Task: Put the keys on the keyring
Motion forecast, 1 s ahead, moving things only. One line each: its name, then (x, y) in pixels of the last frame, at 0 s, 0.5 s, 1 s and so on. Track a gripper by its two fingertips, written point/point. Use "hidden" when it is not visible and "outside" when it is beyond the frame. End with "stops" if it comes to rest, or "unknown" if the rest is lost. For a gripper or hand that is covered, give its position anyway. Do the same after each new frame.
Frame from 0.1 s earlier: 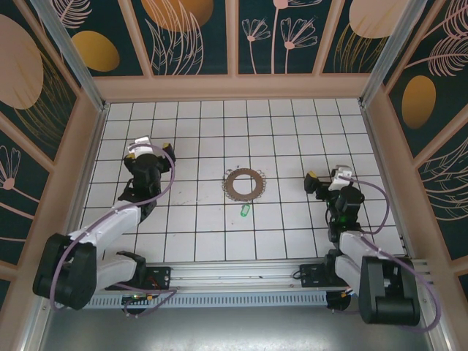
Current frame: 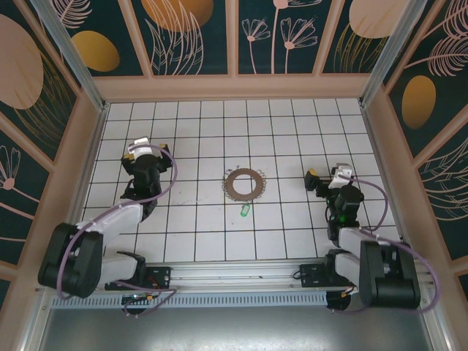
robot's left gripper: (132, 153)/(159, 146) (121, 164)/(147, 158) (123, 160)/(149, 155)
robot's right gripper: (312, 169)/(337, 171) (314, 166)/(338, 167) (313, 159)/(338, 161)

